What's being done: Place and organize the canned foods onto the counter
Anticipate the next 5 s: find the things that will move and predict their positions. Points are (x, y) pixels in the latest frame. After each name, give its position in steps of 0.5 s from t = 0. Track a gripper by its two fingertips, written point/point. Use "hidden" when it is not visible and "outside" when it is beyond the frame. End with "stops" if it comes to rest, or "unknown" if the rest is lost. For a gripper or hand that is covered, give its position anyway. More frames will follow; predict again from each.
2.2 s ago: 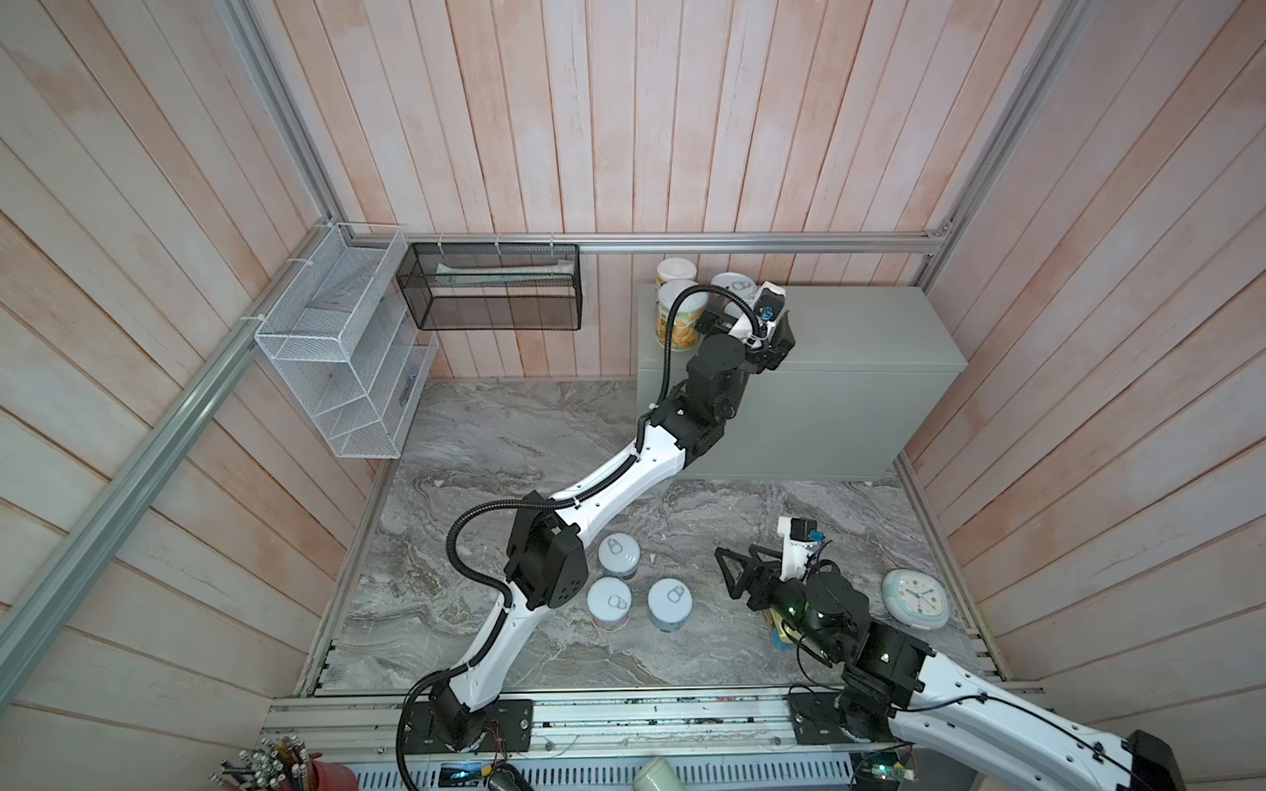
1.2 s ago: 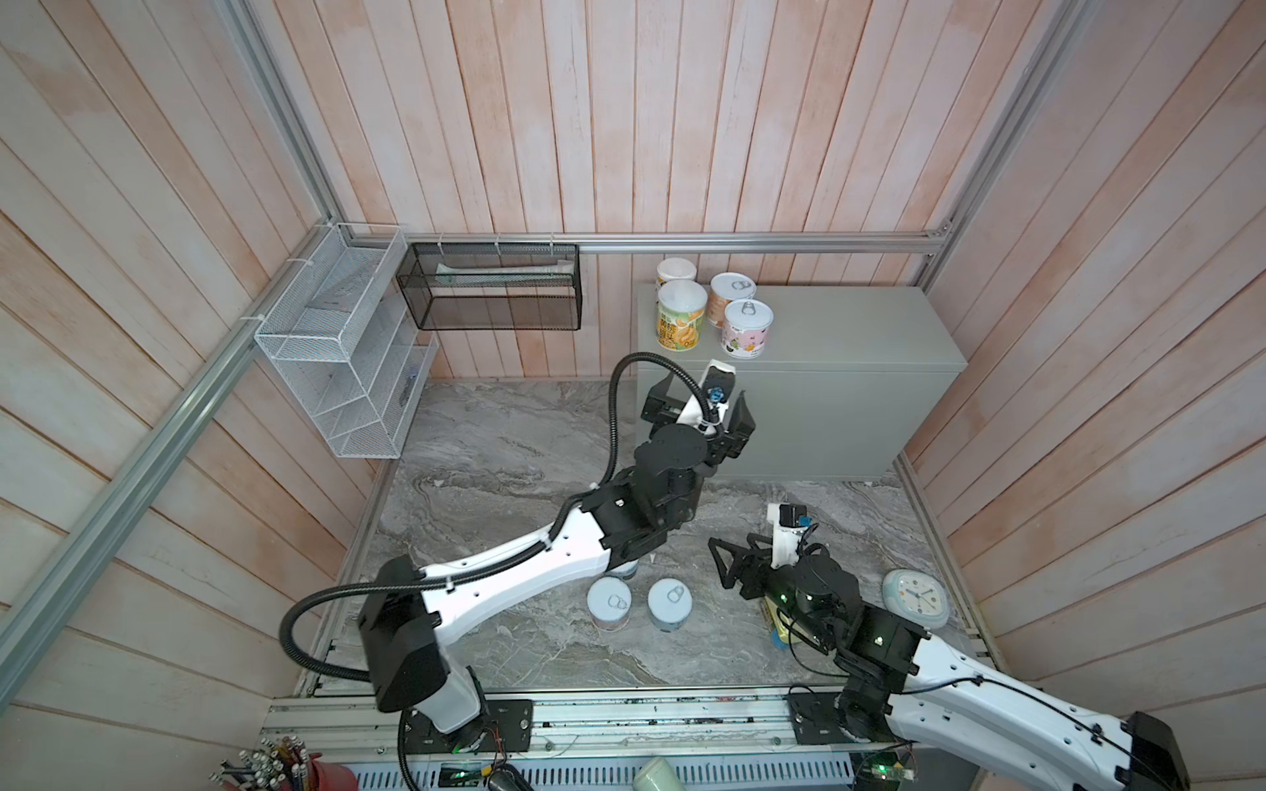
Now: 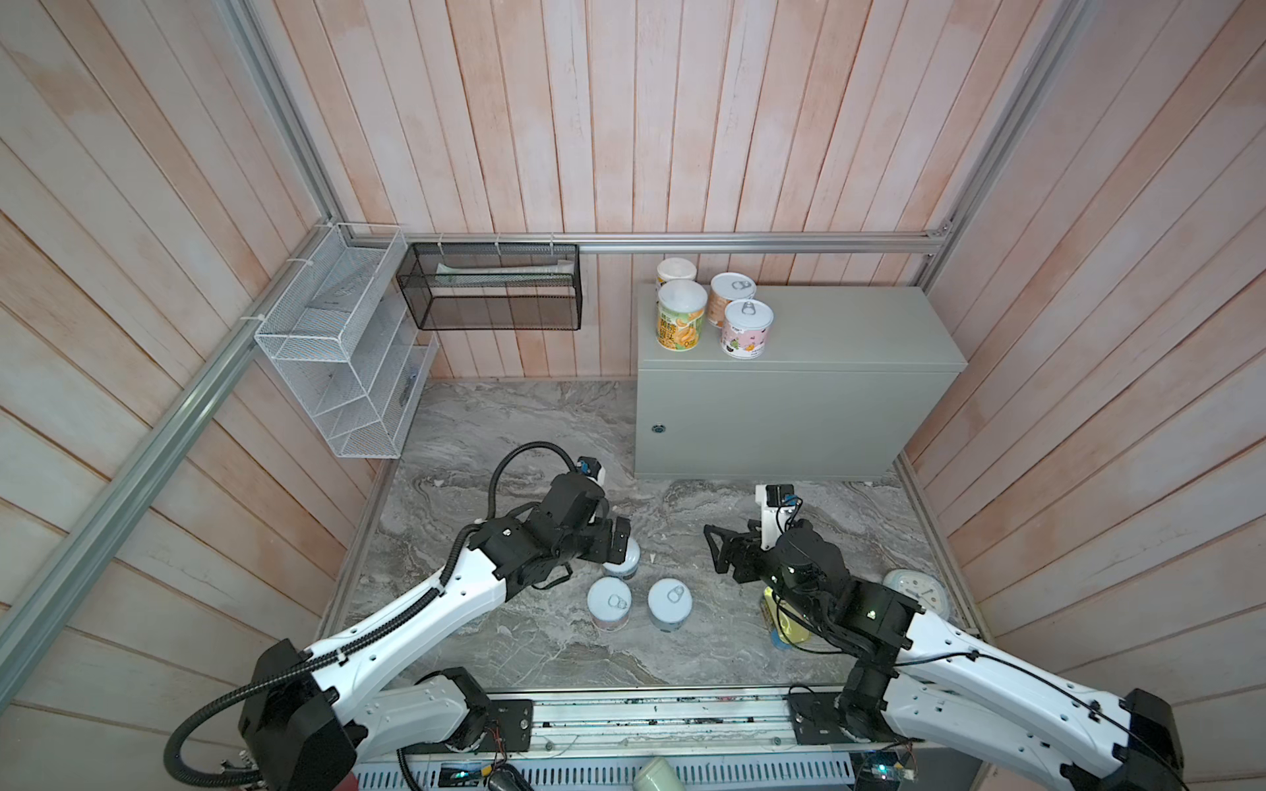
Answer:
white and teal can: (619, 556) (619, 556) (619, 556) hidden hidden (611, 528) (626, 529) (636, 534) (646, 538) stops
robot's left gripper: (577, 521)/(628, 532) (597, 543)/(645, 555) (593, 543)/(640, 559) (599, 545)/(633, 559) (595, 527)/(628, 541) (598, 517)/(629, 536) (608, 511)/(641, 526) (616, 520)/(649, 534) (626, 530)/(659, 542) (639, 531)/(671, 541) (642, 534)/(674, 543)
robot's right gripper: (706, 527)/(744, 523) (717, 545)/(754, 542) (722, 548)/(759, 546) (721, 548)/(759, 547) (705, 549)/(741, 542) (680, 563)/(710, 540) (663, 564)/(690, 527) (652, 559)/(680, 521) (643, 559)/(671, 520) stops

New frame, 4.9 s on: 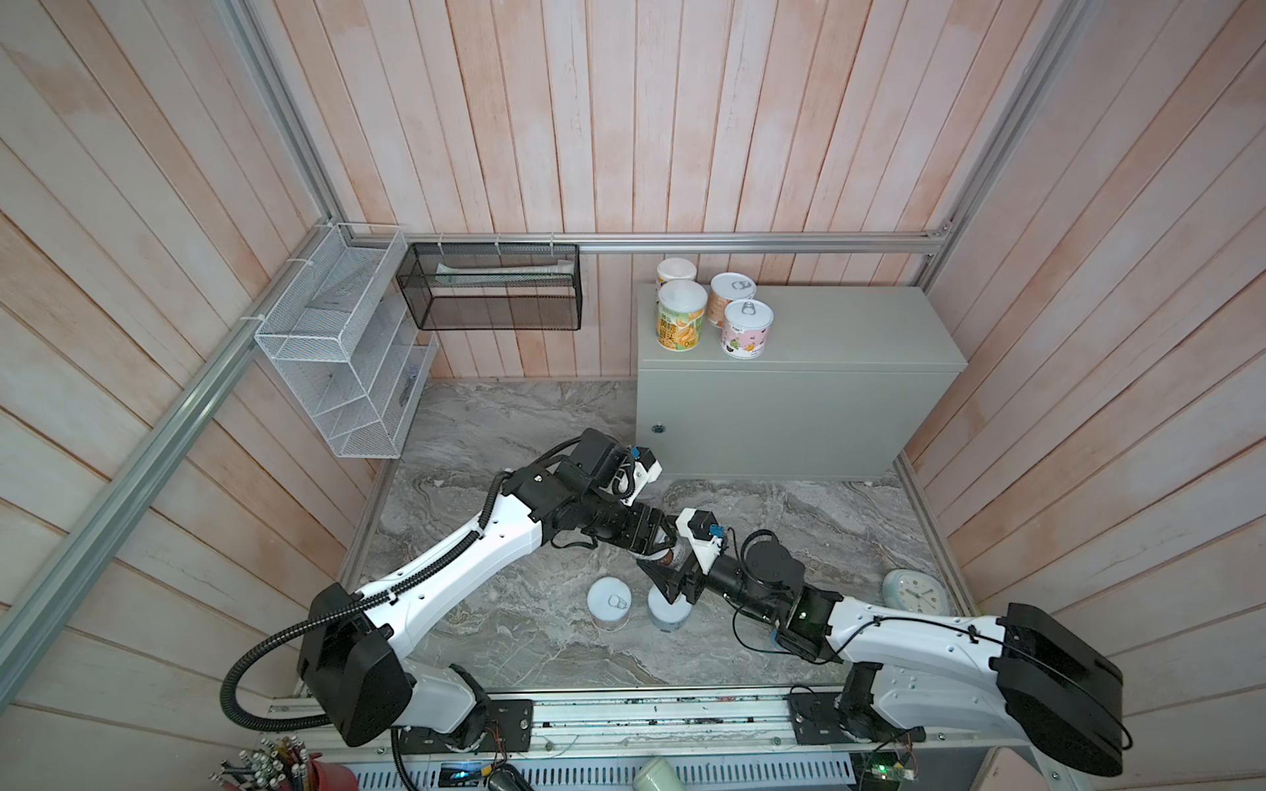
white and teal can: (653, 538) (653, 538) (653, 540) (653, 540) (653, 542) (662, 538) (672, 534) (704, 519) (765, 465) (806, 398) (828, 327)
robot's left gripper: (642, 534)/(674, 543) (644, 534)/(675, 543) (645, 537)/(676, 546) (644, 539)/(675, 547) (645, 539)/(677, 548) (631, 538)/(672, 548) (618, 532)/(657, 550) (646, 531)/(672, 562) (650, 536)/(672, 570) (628, 524)/(660, 554) (606, 518)/(645, 543)
robot's right gripper: (639, 559)/(665, 520) (637, 558)/(661, 521) (632, 557)/(658, 518) (630, 556)/(653, 522) (632, 555)/(655, 523) (642, 544)/(667, 517) (648, 539)/(675, 513) (678, 521)/(707, 498) (736, 460)/(772, 448) (779, 388)/(819, 384) (798, 317)/(840, 315)

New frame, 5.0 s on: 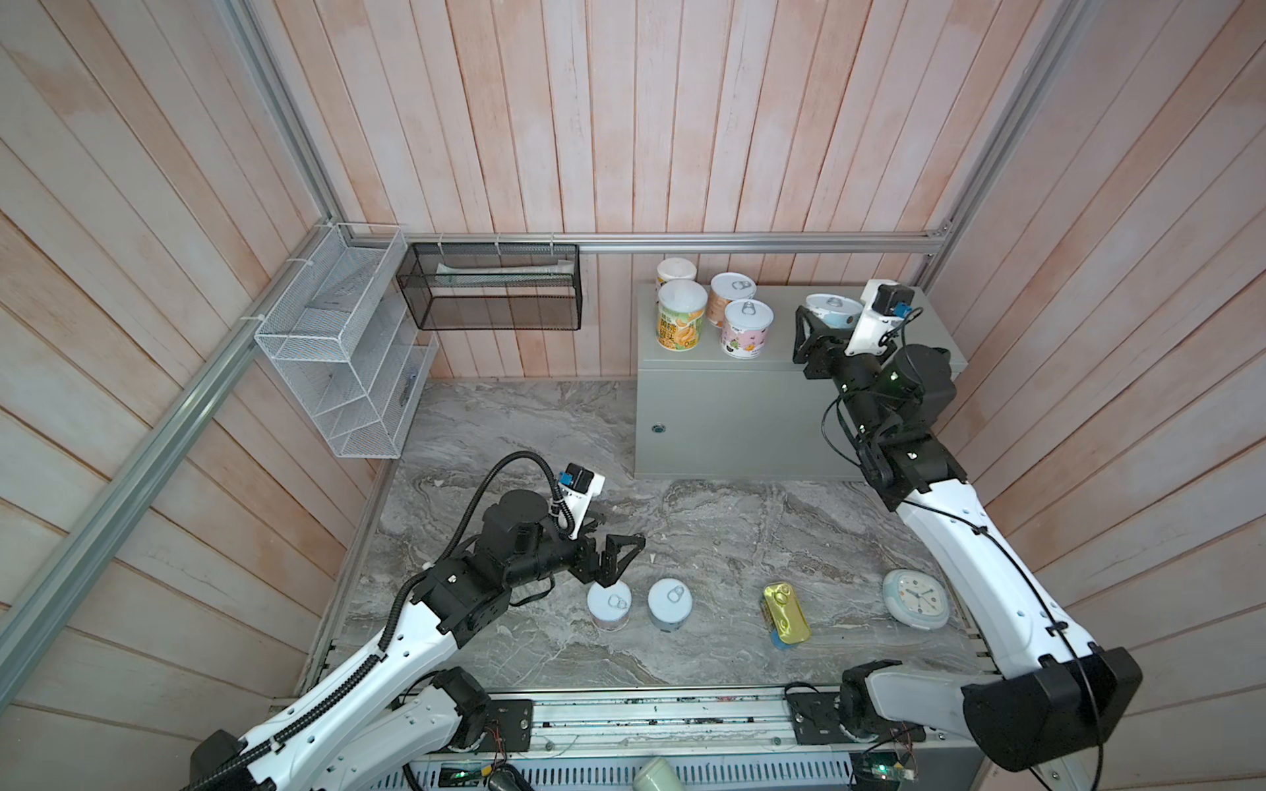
white and teal can: (829, 322) (823, 295) (809, 299) (797, 305) stops
robot's left gripper: (605, 518)/(644, 543) (589, 519)/(631, 538) (585, 524)/(628, 538) (584, 529)/(627, 540) (581, 533)/(625, 542) (574, 546)/(620, 555) (575, 571)/(623, 584) (580, 582)/(628, 598) (583, 587)/(631, 601) (584, 592)/(629, 606) (583, 588)/(620, 597)
robot's right gripper: (799, 312)/(841, 310) (799, 281)/(838, 279) (788, 283)/(822, 282) (775, 278)/(814, 275) (791, 272)/(836, 272) (824, 311)/(874, 318) (819, 375)/(867, 383) (807, 425)/(853, 430) (764, 470)/(803, 471) (755, 482)/(792, 483) (752, 490)/(789, 490)

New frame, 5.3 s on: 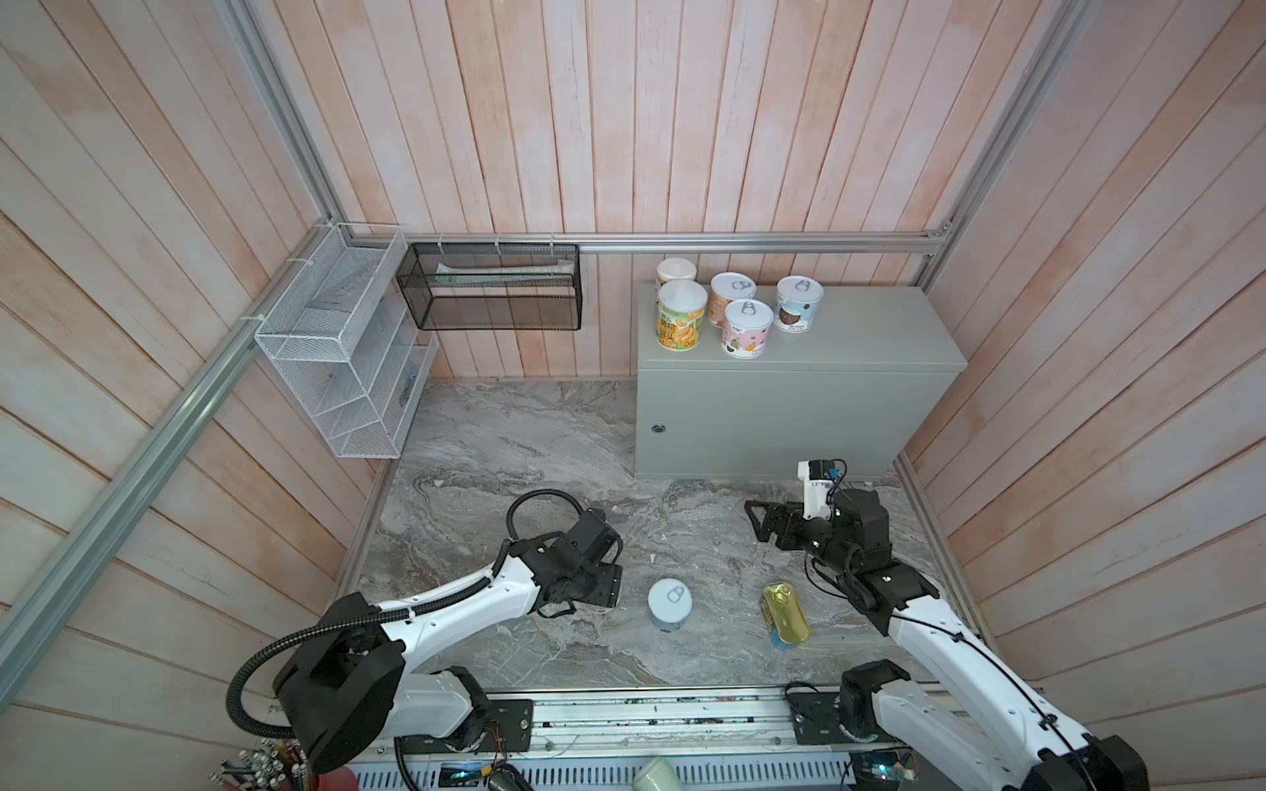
pink can with pull tab: hidden hidden (610, 560) (612, 559) (616, 557) (621, 554) (631, 547) (642, 544) stops
robot's left gripper: (580, 579)/(616, 587) (589, 552)/(623, 559) (588, 546)/(623, 555) (593, 552)/(626, 560) (596, 556)/(629, 562) (601, 540)/(633, 544) (610, 537)/(641, 541) (622, 534)/(653, 537) (630, 538)/(660, 541) stops
robot's right gripper: (748, 502)/(784, 502) (727, 515)/(757, 512) (702, 524)/(727, 516) (686, 536)/(710, 520) (683, 537)/(707, 518) (680, 550)/(702, 524) (668, 572)/(687, 535) (654, 569)/(674, 530) (646, 566)/(666, 530) (638, 560)/(658, 524) (635, 556)/(655, 522)

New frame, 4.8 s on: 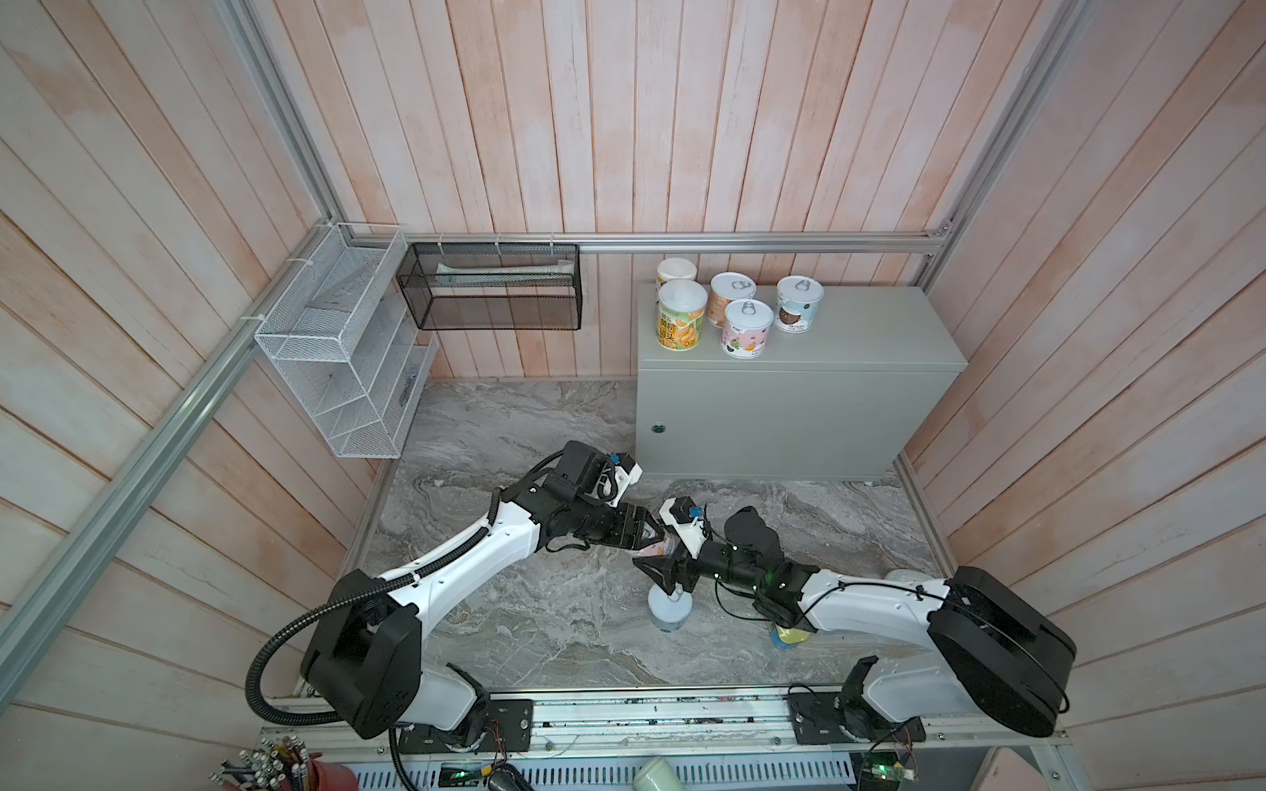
pink can with pull tab: (649, 540) (649, 540) (647, 538) (641, 542) (641, 540) (657, 540) (674, 538) (692, 536) (714, 532) (736, 528) (753, 506)
robot's left gripper: (633, 534)/(662, 538) (634, 533)/(663, 536) (636, 533)/(665, 536) (636, 544)/(665, 546) (634, 541)/(663, 543) (630, 538)/(666, 540) (629, 539)/(662, 543) (624, 528)/(655, 542) (634, 529)/(660, 552) (663, 541)/(686, 576) (655, 548)/(679, 588)
robot's right gripper: (635, 559)/(655, 523) (633, 555)/(654, 520) (630, 553)/(652, 516) (626, 559)/(645, 525) (625, 556)/(642, 525) (636, 554)/(656, 527) (647, 547)/(668, 522) (668, 537)/(693, 516) (688, 528)/(716, 510) (710, 523)/(739, 508) (721, 515)/(753, 505)

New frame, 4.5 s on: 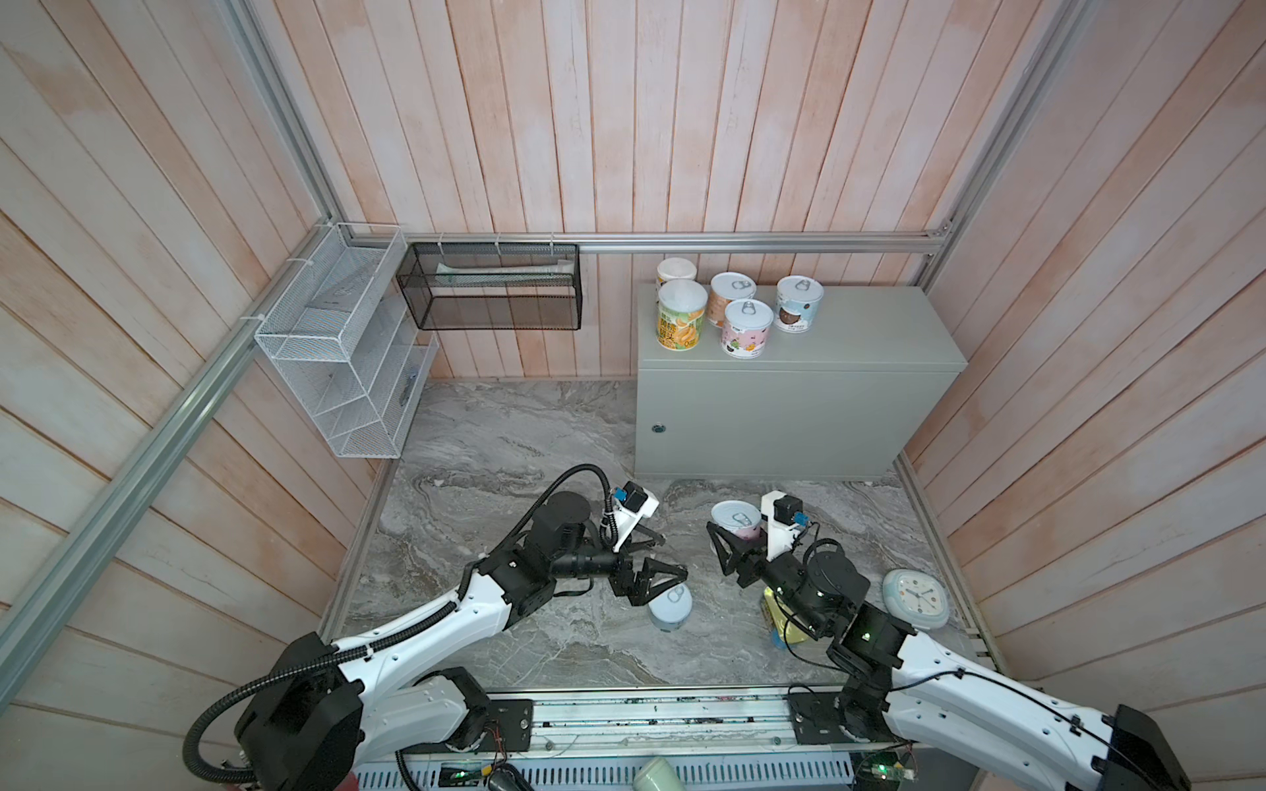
pink can with pull tab: (736, 528) (753, 506) (777, 471) (816, 391) (820, 348) (809, 332) (804, 327) (803, 324) stops
robot's left gripper: (663, 541)/(686, 576) (655, 548)/(679, 588) (624, 536)/(658, 570) (612, 531)/(651, 559) stops
robot's right gripper: (710, 523)/(739, 508) (721, 515)/(753, 505) (752, 456)/(789, 452) (783, 383)/(825, 379) (787, 332)/(829, 327) (786, 321)/(826, 316) (778, 316)/(816, 312) (782, 309)/(821, 308) (779, 306)/(818, 304) (772, 306)/(809, 303) (765, 309)/(815, 305)

